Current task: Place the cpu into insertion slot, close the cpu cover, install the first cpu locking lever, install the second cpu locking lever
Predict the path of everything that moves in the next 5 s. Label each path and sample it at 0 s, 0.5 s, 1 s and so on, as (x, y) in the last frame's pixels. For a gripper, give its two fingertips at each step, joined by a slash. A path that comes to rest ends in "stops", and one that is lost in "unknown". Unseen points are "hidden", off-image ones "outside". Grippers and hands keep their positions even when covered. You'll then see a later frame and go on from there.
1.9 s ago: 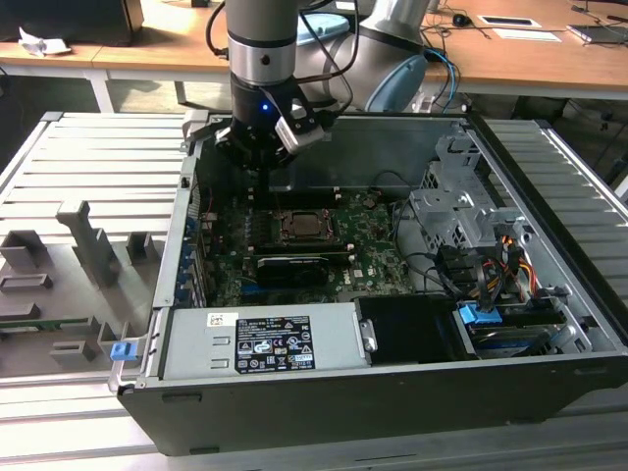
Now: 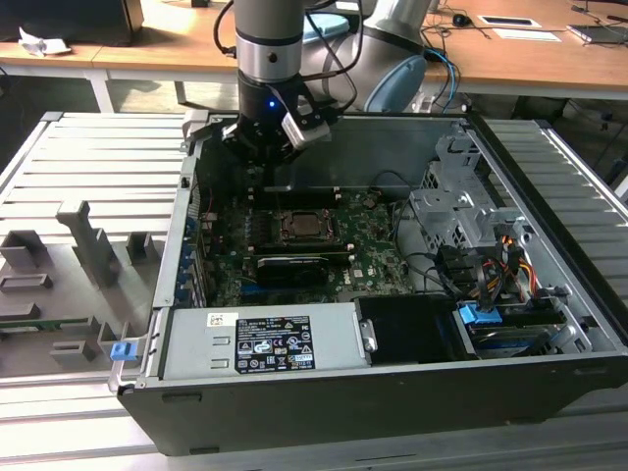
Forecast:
first metal CPU locking lever: (277, 196) (279, 196) (281, 195) (286, 197) (293, 200) (300, 202) stops
gripper: (269, 185)/(268, 185) (270, 185)/(270, 185) (274, 185)/(273, 185) (282, 185)/(281, 185) (297, 186)/(297, 186) (302, 185)/(301, 185) (304, 187)/(304, 187) (305, 190)/(305, 190) (305, 192)/(304, 192) stops

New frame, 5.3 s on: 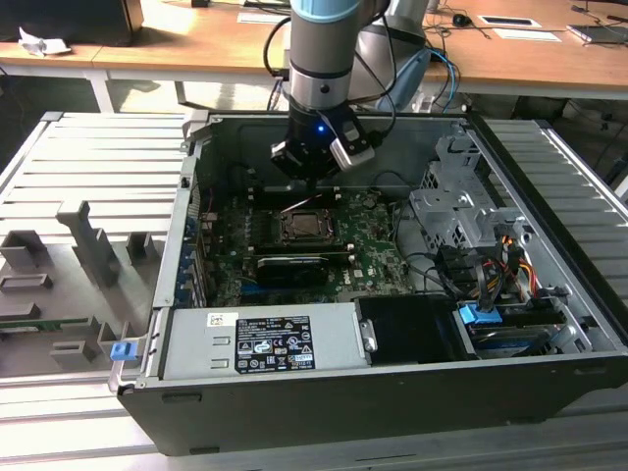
gripper: (310, 195)/(310, 195) (311, 197)/(310, 197) (312, 199)/(312, 199) (314, 202)/(313, 202) stops

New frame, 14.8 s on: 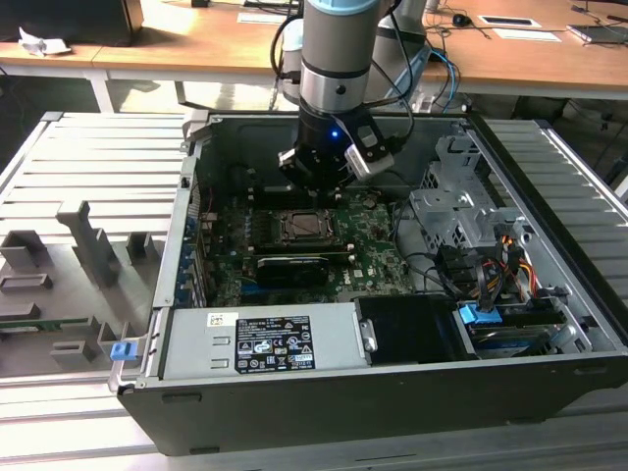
gripper: (320, 207)/(320, 207) (321, 210)/(320, 210) (322, 224)/(322, 224) (322, 226)/(322, 226) (322, 229)/(321, 229) (322, 229)/(321, 229) (316, 228)/(315, 228) (309, 228)/(309, 228) (309, 232)/(309, 232) (302, 233)/(302, 233) (296, 235)/(295, 235)

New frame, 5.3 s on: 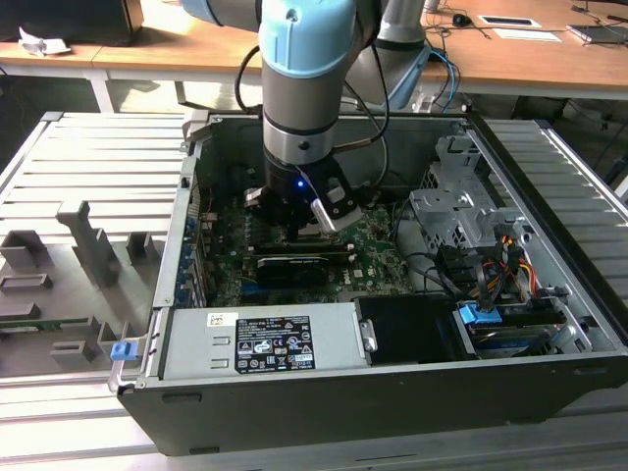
gripper: (294, 238)/(293, 238) (291, 237)/(290, 237) (290, 235)/(289, 235) (290, 235)/(290, 235) (290, 236)/(289, 236) (288, 238)/(288, 238) (284, 240)/(284, 240) stops

